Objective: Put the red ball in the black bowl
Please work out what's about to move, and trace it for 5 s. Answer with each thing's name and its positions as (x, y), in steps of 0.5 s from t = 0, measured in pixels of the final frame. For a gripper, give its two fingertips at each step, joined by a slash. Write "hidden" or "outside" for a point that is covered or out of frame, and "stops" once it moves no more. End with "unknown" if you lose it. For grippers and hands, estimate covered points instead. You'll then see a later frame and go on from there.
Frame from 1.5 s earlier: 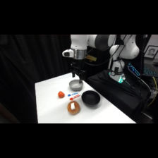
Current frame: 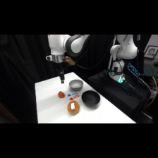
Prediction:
red ball: (61, 95) (61, 95) (61, 95) (61, 95) (61, 95) (61, 94) (60, 93) (60, 92) (62, 88) (68, 86) (77, 89)
black robot gripper: (63, 83)/(61, 77) (60, 87)/(59, 81) (59, 91)/(59, 85) (60, 95)/(60, 88) (61, 96)/(60, 90) (62, 97)/(61, 92) (61, 95)/(60, 91) (60, 93)/(59, 90) (63, 88)/(61, 86) (70, 88)/(68, 85) (78, 90)/(75, 87)

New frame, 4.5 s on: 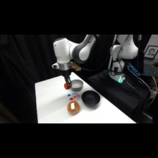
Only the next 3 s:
red ball: (68, 86) (76, 88) (84, 91) (91, 93) (90, 96) (88, 97) (89, 98)
black robot gripper: (69, 87)/(67, 84) (78, 89)/(75, 87) (86, 91)/(82, 89) (94, 94)/(90, 91) (92, 97)/(88, 94) (93, 97)/(86, 91) (93, 94)/(85, 88)

